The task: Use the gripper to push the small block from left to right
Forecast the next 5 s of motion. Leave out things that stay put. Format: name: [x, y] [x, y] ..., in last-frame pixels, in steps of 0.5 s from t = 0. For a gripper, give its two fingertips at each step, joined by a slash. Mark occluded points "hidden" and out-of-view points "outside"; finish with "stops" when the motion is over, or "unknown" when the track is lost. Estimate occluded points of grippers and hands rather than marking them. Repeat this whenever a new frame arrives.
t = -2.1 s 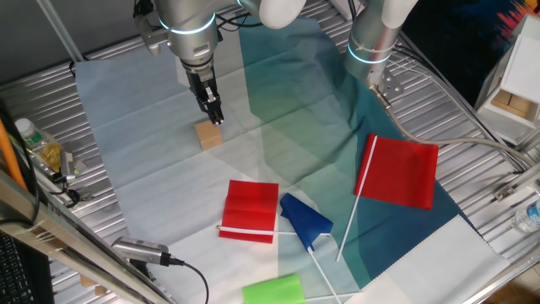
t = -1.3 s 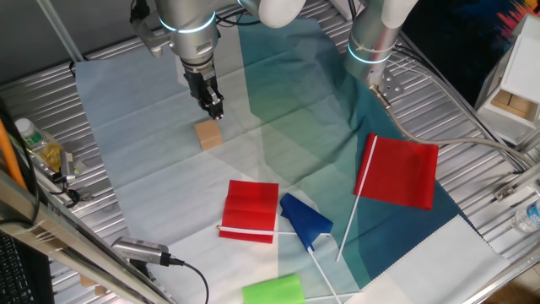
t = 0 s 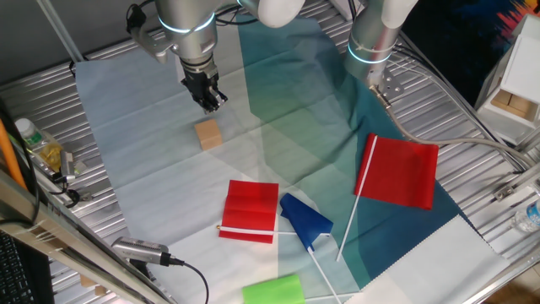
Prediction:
gripper: [208, 113]/[208, 113] [200, 100]/[200, 100] [197, 104]/[197, 104] [198, 107]/[198, 107] stops

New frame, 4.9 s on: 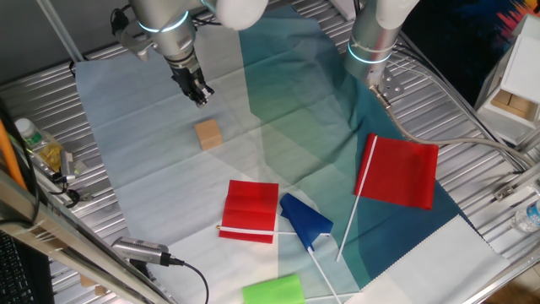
small wooden block: [208, 134] [208, 134] [208, 134] [208, 134] [208, 134] [208, 134] [208, 134] [208, 135] [210, 136] [212, 140] [215, 145]
gripper: [201, 108]/[201, 108] [201, 108]/[201, 108] [200, 111]/[200, 111] [199, 116]/[199, 116] [199, 120]/[199, 120] [200, 122]/[200, 122] [202, 123]/[202, 123] [204, 126]/[204, 126] [205, 126]/[205, 126] [207, 130]/[207, 130] [211, 135]/[211, 135]

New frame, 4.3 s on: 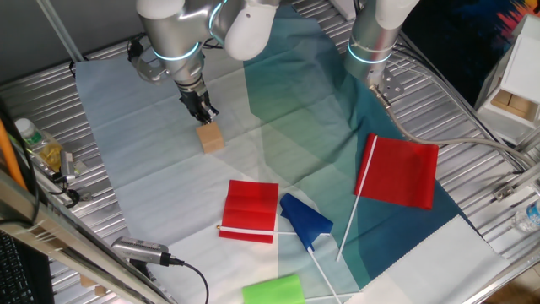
small wooden block: [211, 138] [214, 143] [216, 149] [218, 153] [221, 158] stops
gripper: [206, 128]/[206, 128] [208, 131]/[208, 131] [212, 137]/[212, 137] [215, 142]/[215, 142] [218, 147]/[218, 147] stops

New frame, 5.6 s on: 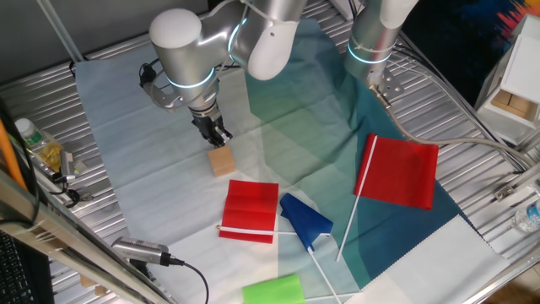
small wooden block: [222, 161] [222, 161] [223, 163] [224, 164] [224, 165] [224, 166] [228, 174] [233, 182] [237, 189] stops
gripper: [218, 150]/[218, 150] [218, 150]/[218, 150] [221, 152]/[221, 152] [222, 154]/[222, 154] [220, 155]/[220, 155] [219, 157]/[219, 157] [224, 165]/[224, 165] [230, 172]/[230, 172] [235, 180]/[235, 180] stops

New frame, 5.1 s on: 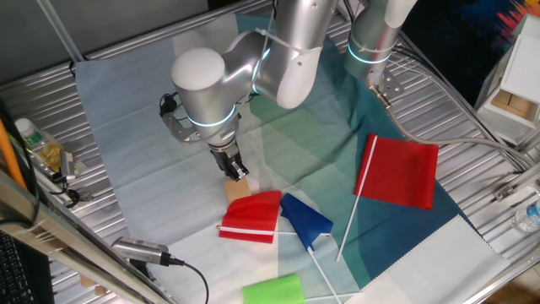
gripper: [235, 180]/[235, 180] [235, 178]/[235, 178] [235, 174]/[235, 174] [236, 170]/[236, 170] [236, 168]/[236, 168] [237, 168]/[237, 168] [239, 169]/[239, 169] stops

